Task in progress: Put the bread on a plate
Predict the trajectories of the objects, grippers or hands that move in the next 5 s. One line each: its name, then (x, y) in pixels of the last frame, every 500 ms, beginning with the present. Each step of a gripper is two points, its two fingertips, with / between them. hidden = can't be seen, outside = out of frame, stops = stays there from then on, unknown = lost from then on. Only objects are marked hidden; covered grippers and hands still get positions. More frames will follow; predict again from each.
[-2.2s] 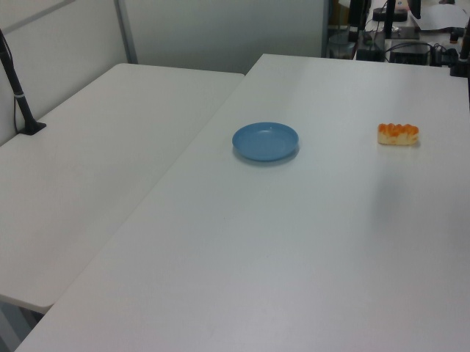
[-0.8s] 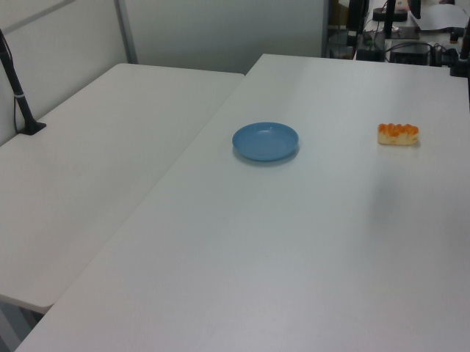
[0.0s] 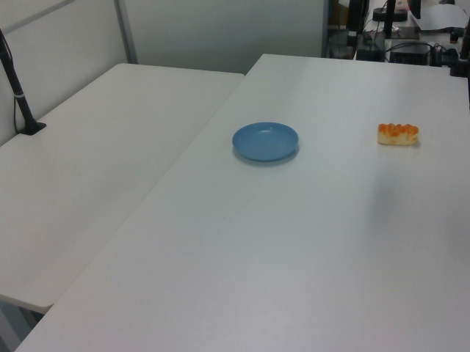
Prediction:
orange-topped bread roll: (398, 134) (398, 134) (398, 134) (398, 134) (398, 134) (398, 134) (398, 134) (398, 134) (398, 134) (398, 133) (387, 103)
gripper: (358, 35)/(351, 47) (363, 38)/(357, 50) (398, 41)/(394, 54) (412, 72)/(410, 87) (414, 84)/(416, 99) (410, 97)/(414, 112) (408, 108)/(412, 122) (399, 118)/(402, 133) (394, 127)/(398, 141) (395, 134)/(396, 138) (388, 102)/(388, 106)

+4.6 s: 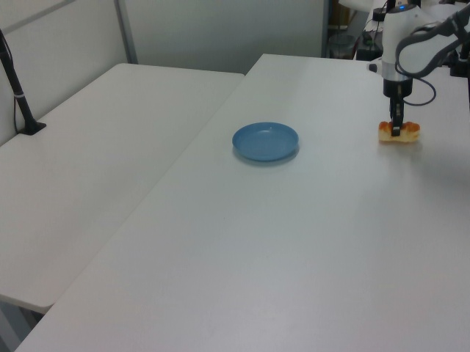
orange-topped bread roll: (399, 132) (383, 94) (347, 82) (311, 78) (287, 95) (270, 120) (265, 131) (264, 134) (265, 138) stops
gripper: (396, 130)/(397, 135) (381, 94)/(381, 98) (341, 75)/(338, 78) (309, 78)/(306, 81) (283, 94)/(279, 97) (271, 121)/(266, 124) (266, 129)/(261, 132) (266, 132)/(260, 136) (272, 128)/(259, 138) (276, 108)/(262, 118) (317, 53)/(299, 65)

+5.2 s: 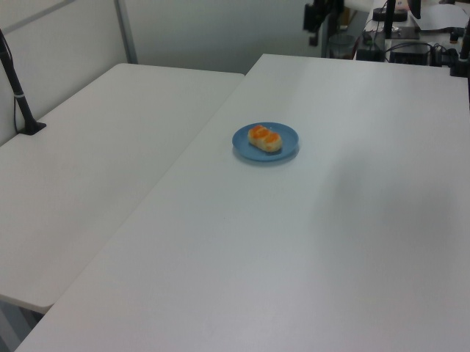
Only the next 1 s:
gripper: (335, 32)/(317, 45) (371, 9)/(358, 22) (354, 22)/(347, 36)

